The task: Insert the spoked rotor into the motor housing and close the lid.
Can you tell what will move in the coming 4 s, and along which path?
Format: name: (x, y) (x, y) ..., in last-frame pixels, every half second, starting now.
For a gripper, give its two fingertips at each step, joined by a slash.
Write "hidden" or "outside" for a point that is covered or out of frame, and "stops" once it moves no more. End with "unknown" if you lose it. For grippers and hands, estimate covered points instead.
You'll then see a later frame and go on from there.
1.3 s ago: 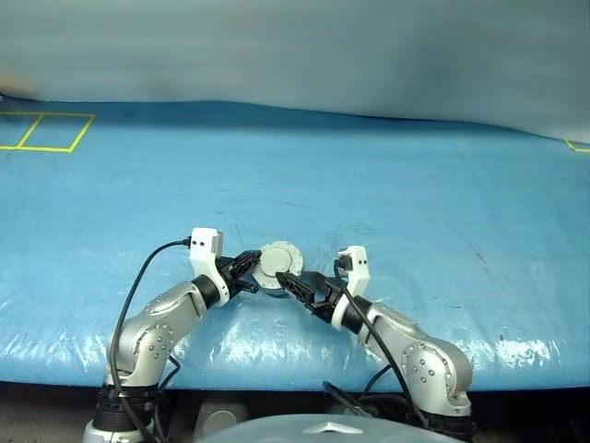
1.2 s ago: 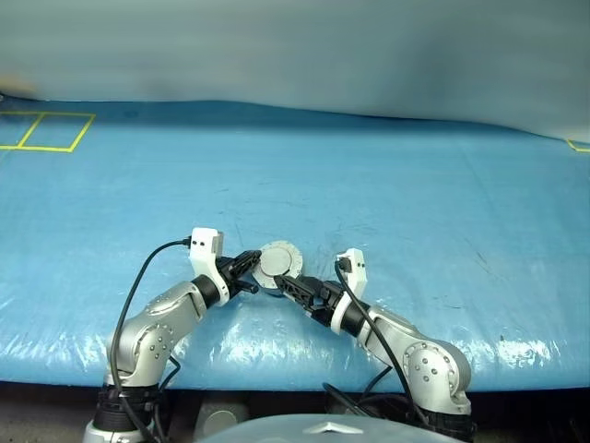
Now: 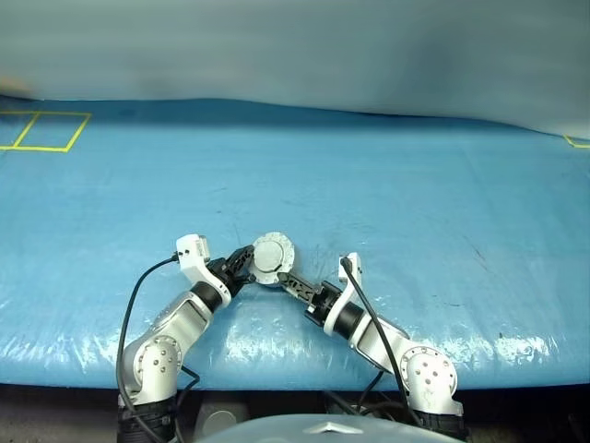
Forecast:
round gray motor housing: (271, 258) (263, 243) (249, 233) (240, 227) (233, 220) (233, 196) (232, 185) (223, 195) (226, 195)
left gripper: (254, 246)/(255, 269) (242, 232)/(247, 257) (231, 217)/(238, 244) (236, 205)/(241, 235) (235, 203)/(237, 227) (237, 182)/(237, 201) (242, 169)/(231, 183) (233, 211)/(209, 222) (236, 250)/(203, 246)
right gripper: (277, 273)/(284, 283) (270, 258)/(277, 272) (257, 248)/(267, 263) (253, 247)/(266, 260) (266, 264)/(291, 263) (281, 275)/(313, 264) (288, 274)/(322, 262) (282, 273)/(316, 259) (292, 267)/(326, 251)

